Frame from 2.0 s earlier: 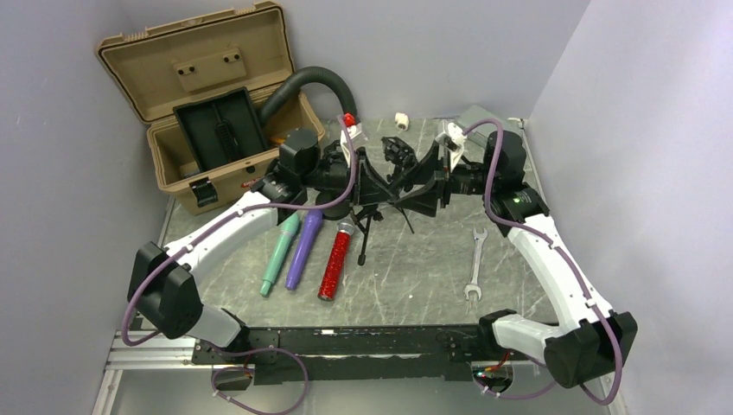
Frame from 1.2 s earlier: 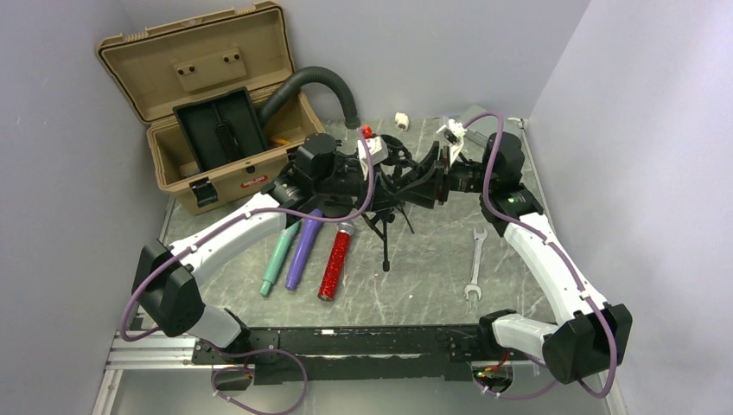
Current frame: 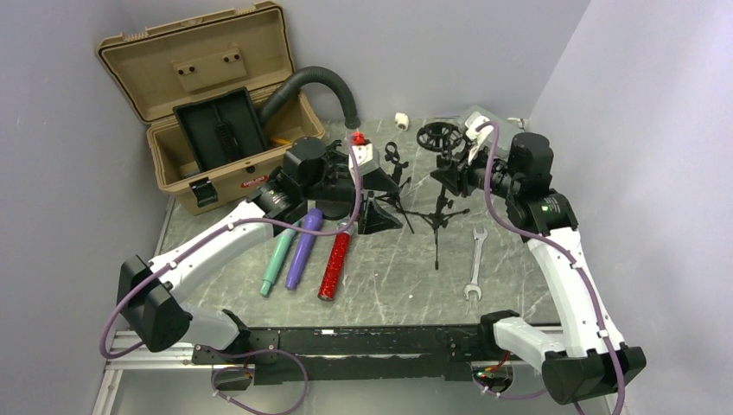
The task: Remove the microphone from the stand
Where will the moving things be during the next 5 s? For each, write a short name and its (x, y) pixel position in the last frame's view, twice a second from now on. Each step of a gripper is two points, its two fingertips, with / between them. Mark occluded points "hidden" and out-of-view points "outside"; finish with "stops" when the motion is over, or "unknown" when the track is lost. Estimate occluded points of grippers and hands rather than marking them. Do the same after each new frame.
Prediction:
black tripod stand with round shock mount: (439, 195) (464, 175) (459, 180) (457, 185) (453, 185) (451, 184) (450, 182) (447, 179) stops
robot's left gripper: (400, 190)/(402, 224) (399, 193)/(401, 226) (398, 194)/(400, 228) (398, 196)/(400, 229) (395, 193)/(397, 227) (390, 190)/(393, 223) (377, 175)/(386, 207) (363, 165)/(376, 195) (360, 167)/(374, 197) (358, 169)/(372, 199) (353, 171)/(368, 199)
robot's right gripper: (432, 172)/(438, 165) (465, 147)/(472, 143) (456, 155)/(462, 152) (448, 174)/(457, 170) (440, 179)/(451, 174) (437, 177)/(445, 173) (437, 172)/(445, 169) (433, 169)/(440, 166) (432, 172)/(440, 169) (432, 177)/(438, 174) (430, 177)/(450, 169)

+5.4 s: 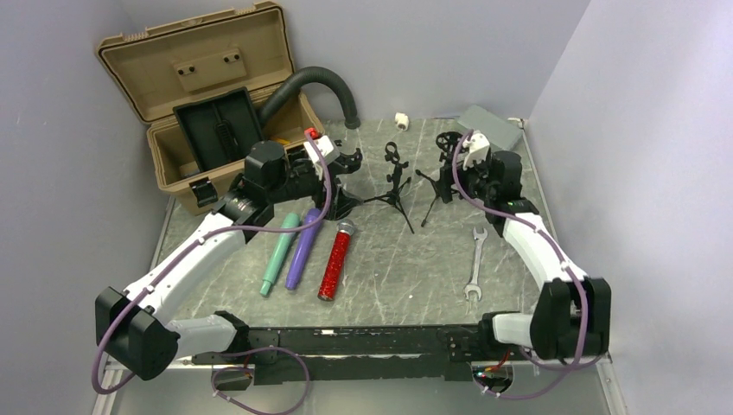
robot's left gripper: (346, 170)/(362, 199) (336, 156)/(355, 184) (333, 159)/(352, 187) (332, 167)/(351, 195) (332, 168)/(351, 195) (307, 155)/(332, 178) (251, 156)/(282, 164) (230, 176)/(264, 183) (226, 182)/(262, 191) (229, 180)/(264, 190) (228, 174)/(263, 184)
robot's right gripper: (436, 183)/(463, 170) (410, 205)/(429, 185) (393, 192)/(409, 177) (391, 182)/(401, 173) (388, 183)/(409, 165) (397, 176)/(421, 156) (418, 185)/(447, 162) (443, 195)/(478, 179) (453, 195)/(490, 183) (471, 192)/(509, 185) (485, 191)/(526, 187)

